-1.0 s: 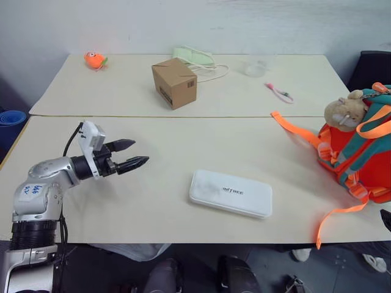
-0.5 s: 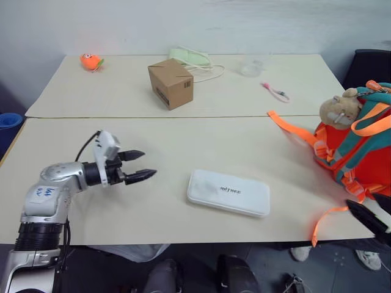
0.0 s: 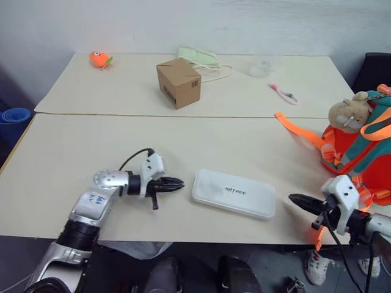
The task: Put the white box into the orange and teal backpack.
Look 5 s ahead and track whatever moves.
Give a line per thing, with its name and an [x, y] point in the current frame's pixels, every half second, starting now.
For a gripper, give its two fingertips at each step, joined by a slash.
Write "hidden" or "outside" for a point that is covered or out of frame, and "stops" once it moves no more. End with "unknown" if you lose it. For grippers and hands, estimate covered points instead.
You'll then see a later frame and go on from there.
white box: [231, 193] [235, 195] [234, 195] [222, 191] [198, 168] [191, 152] [176, 102] [205, 107] [233, 116] [275, 150] hidden
orange and teal backpack: [365, 146] [365, 146] [365, 146] [365, 146] [365, 146] [364, 140] [343, 142] [316, 169] [321, 181] [321, 173] [320, 165]
beige plush keychain: [345, 113] [345, 113] [345, 113] [345, 113] [345, 113] [344, 100] [304, 115] [273, 157] [281, 168] [281, 168] [271, 158]
left gripper: [184, 182]/[185, 186] [191, 192]/[192, 198] [192, 190]/[190, 193] [205, 187]/[201, 191] [187, 166]/[184, 170] [179, 151]/[177, 155] [161, 105]/[159, 111] [181, 112]/[178, 117] [208, 121]/[204, 126] [260, 146]/[259, 153] [276, 142]/[275, 158]
right gripper: [288, 197]/[291, 195] [271, 186]/[273, 183] [271, 190]/[273, 187] [281, 194]/[286, 189] [326, 170]/[353, 167] [320, 139]/[348, 138] [285, 155]/[301, 149] [292, 209]/[301, 201] [309, 223]/[316, 215] [288, 207]/[296, 200] [277, 195]/[286, 189]

